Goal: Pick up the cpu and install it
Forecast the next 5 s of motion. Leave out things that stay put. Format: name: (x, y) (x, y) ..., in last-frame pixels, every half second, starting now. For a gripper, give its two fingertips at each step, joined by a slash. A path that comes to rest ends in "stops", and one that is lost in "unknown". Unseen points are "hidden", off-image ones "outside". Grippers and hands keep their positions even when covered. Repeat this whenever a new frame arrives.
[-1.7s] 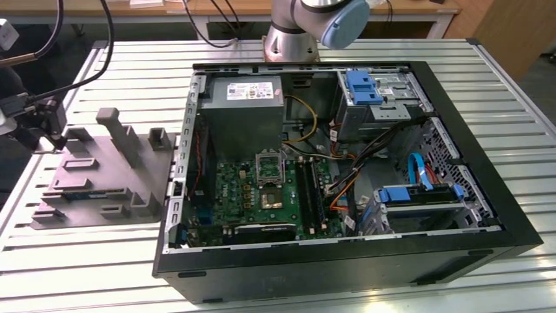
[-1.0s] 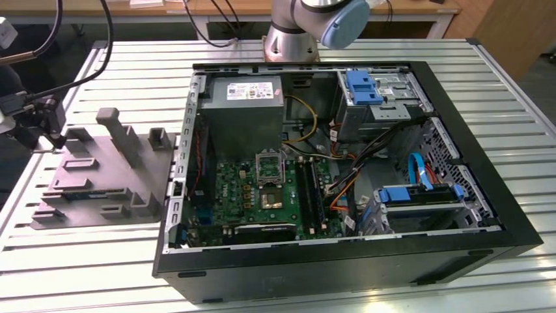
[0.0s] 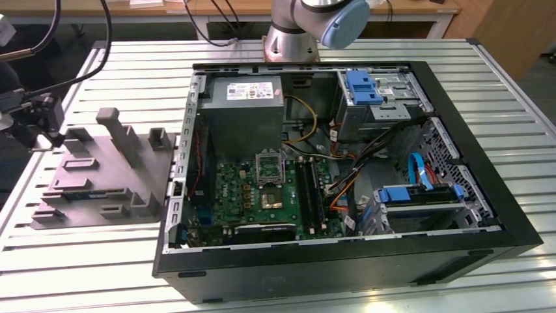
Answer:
silver CPU chip: (43, 143) (41, 141) (40, 140) (39, 139) (39, 139) (38, 138) (37, 137) (37, 137) stops
gripper: (63, 148)/(40, 149) (62, 148)/(39, 149) (61, 146)/(38, 147) (61, 146)/(37, 147) (60, 145)/(37, 146) (59, 144)/(36, 145) (59, 143)/(35, 145) stops

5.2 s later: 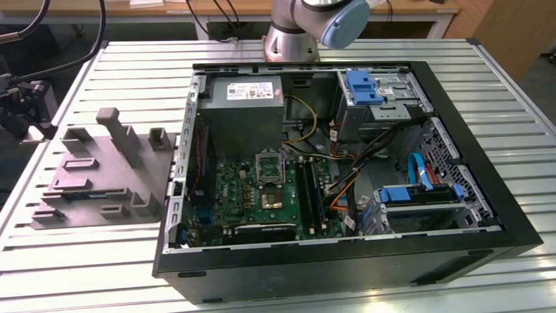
silver CPU chip: (34, 134) (33, 133) (31, 132) (30, 131) (29, 130) (28, 129) (27, 128) (26, 127) (26, 127) (23, 125) (21, 123)
gripper: (56, 140)/(32, 141) (55, 139)/(31, 140) (54, 139)/(30, 140) (53, 138)/(29, 139) (52, 137)/(28, 138) (51, 135)/(26, 136) (50, 134)/(25, 135) (50, 134)/(25, 135) (49, 133)/(24, 134) (47, 131)/(22, 132) (45, 129)/(20, 130)

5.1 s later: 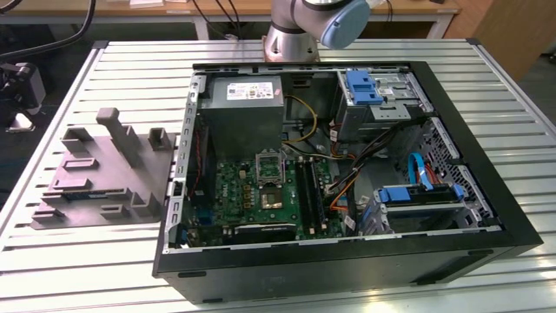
silver CPU chip: (21, 123) (19, 121) (18, 120) (16, 117) (15, 116) (15, 116) (15, 116) (13, 115) (11, 112) stops
gripper: (44, 128)/(19, 129) (43, 126)/(17, 128) (41, 125)/(15, 126) (40, 123)/(14, 124) (39, 123)/(13, 124) (39, 123)/(13, 124) (40, 123)/(14, 124) (37, 119)/(11, 120) stops

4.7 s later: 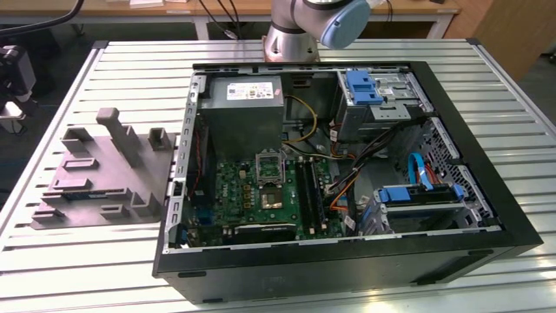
silver CPU chip: (10, 110) (10, 110) (9, 109) (8, 108) (8, 107) (8, 107) (7, 105) (3, 102) (2, 100) stops
gripper: (35, 117)/(9, 118) (35, 117)/(8, 118) (34, 116)/(7, 117) (33, 115)/(6, 116) (32, 114)/(6, 115) (33, 114)/(6, 115) (32, 113)/(5, 114) (28, 108)/(0, 109) (26, 108)/outside (25, 110)/outside (22, 107)/outside

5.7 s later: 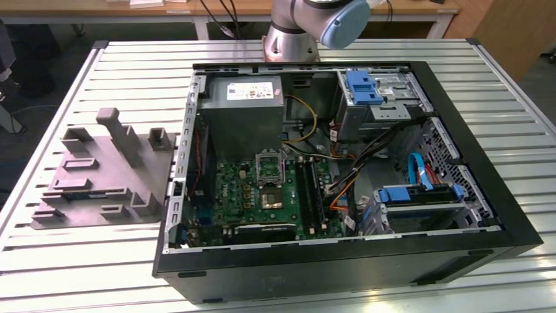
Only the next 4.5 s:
gripper: (16, 100)/outside (15, 100)/outside (19, 99)/outside (22, 99)/outside (22, 99)/outside (23, 99)/outside stops

